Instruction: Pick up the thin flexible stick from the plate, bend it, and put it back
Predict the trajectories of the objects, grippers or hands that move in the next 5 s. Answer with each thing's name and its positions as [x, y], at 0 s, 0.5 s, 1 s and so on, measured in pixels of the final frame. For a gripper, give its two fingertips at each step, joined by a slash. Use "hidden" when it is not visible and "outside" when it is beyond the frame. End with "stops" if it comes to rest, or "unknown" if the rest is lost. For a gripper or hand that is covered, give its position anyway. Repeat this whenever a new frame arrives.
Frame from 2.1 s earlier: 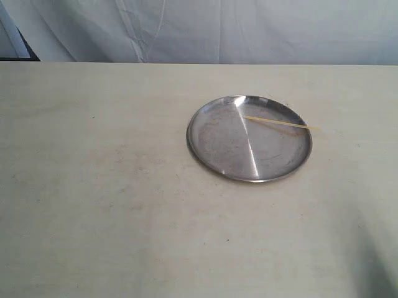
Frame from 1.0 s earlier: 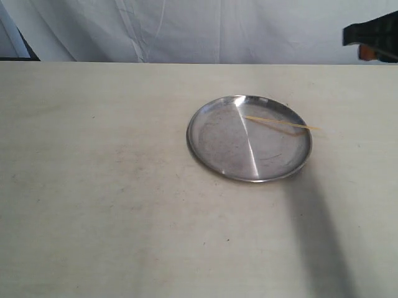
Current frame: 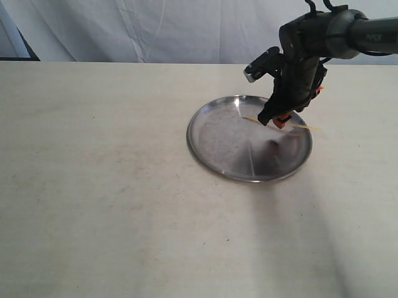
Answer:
thin yellow flexible stick: [282, 122] [284, 124] [288, 111] [290, 106] [297, 174] [252, 169] [207, 164] [174, 156] [136, 153] [121, 152] [123, 142]
robot's left gripper: outside outside outside outside outside [59, 57]/[59, 57] [145, 85]/[145, 85] [150, 101]/[148, 97] [144, 97]/[143, 70] [142, 78]/[142, 77] [142, 77]/[142, 76]
robot's right gripper: [279, 126]/[298, 109] [286, 132]/[289, 129] [286, 114]/[288, 113] [284, 110]/[286, 110] [290, 177]/[292, 176] [245, 225]/[246, 224] [185, 169]/[187, 169] [170, 165]/[172, 164] [124, 173]/[127, 172] [114, 166]/[117, 165] [122, 192]/[161, 172]

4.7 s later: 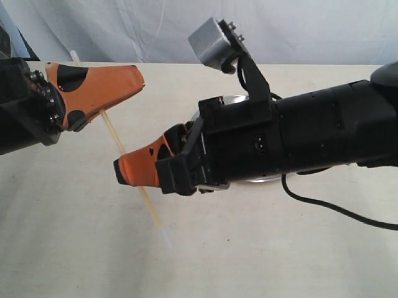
thin yellow flexible stick: [123, 151] [123, 137] [151, 146] [155, 147] [167, 142] [173, 145] [162, 165] [167, 165] [179, 155] [200, 157] [196, 136]
robot's left gripper: [142, 78]/[142, 77] [141, 64]/[141, 63] [188, 80]/[189, 80] [201, 68]/[202, 67] [186, 118]/[187, 118] [220, 73]/[221, 73] [210, 128]/[211, 128] [213, 125]/[214, 126] [207, 111]/[208, 111] [217, 130]/[218, 130] [217, 84]/[217, 84]
robot's right gripper: [115, 169]/[126, 164] [129, 212]/[154, 196] [147, 235]/[148, 233] [200, 212]/[202, 210] [201, 200]/[203, 198] [197, 207]/[198, 206] [220, 162]/[221, 161] [233, 168]/[234, 168] [216, 192]/[217, 191] [271, 176]/[272, 175] [264, 172]/[277, 161]

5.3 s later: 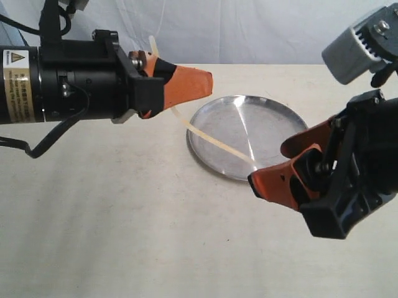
thin yellow flexible stick: [188, 125] [188, 129] [185, 142] [191, 129] [204, 117] [218, 108] [247, 123] [247, 95] [253, 85] [228, 107] [215, 117]
robot's left gripper: [212, 84]/[213, 84] [219, 90]/[220, 90] [207, 116]/[208, 116] [223, 88]/[224, 88] [199, 91]/[221, 95] [188, 32]/[220, 29] outside [180, 50]/[209, 46] [199, 66]/[230, 52] [208, 63]/[231, 50] [221, 85]/[222, 85]
robot's right gripper: [254, 184]/[289, 147] [217, 193]/[251, 161] [217, 169]/[219, 168] [220, 183]/[222, 182] [246, 164]/[247, 164] [263, 154]/[264, 153] [264, 168]/[265, 168] [241, 109]/[242, 109] [259, 132]/[261, 132] [223, 142]/[224, 142] [232, 133]/[234, 133]

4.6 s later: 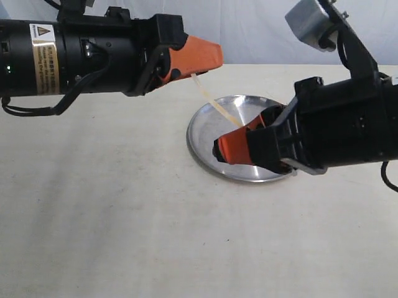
thin yellow flexible stick: [223, 111] [213, 118] [206, 122] [213, 112] [195, 118] [221, 108] [234, 130] [241, 148] [249, 139] stops
robot's left gripper: [212, 62]/[226, 54] [226, 87]/[227, 87] [226, 74]/[228, 74] [229, 72]/[230, 72] [213, 82]/[214, 83] [218, 51]/[235, 46] [210, 32]/[233, 24] outside outside stops
robot's right gripper: [219, 145]/[220, 145] [239, 132]/[240, 132] [176, 182]/[177, 181] [233, 147]/[234, 147] [189, 134]/[190, 133] [229, 148]/[230, 147] [255, 152]/[256, 151] [248, 142]/[258, 137] [273, 92]/[273, 92] [314, 99]/[315, 99] [323, 79]/[324, 78]

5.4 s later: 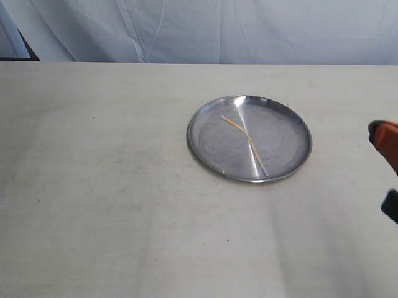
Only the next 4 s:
robot's right gripper: [376, 134]/[377, 134] [393, 187]/[393, 187] [391, 190]/[391, 190] stops

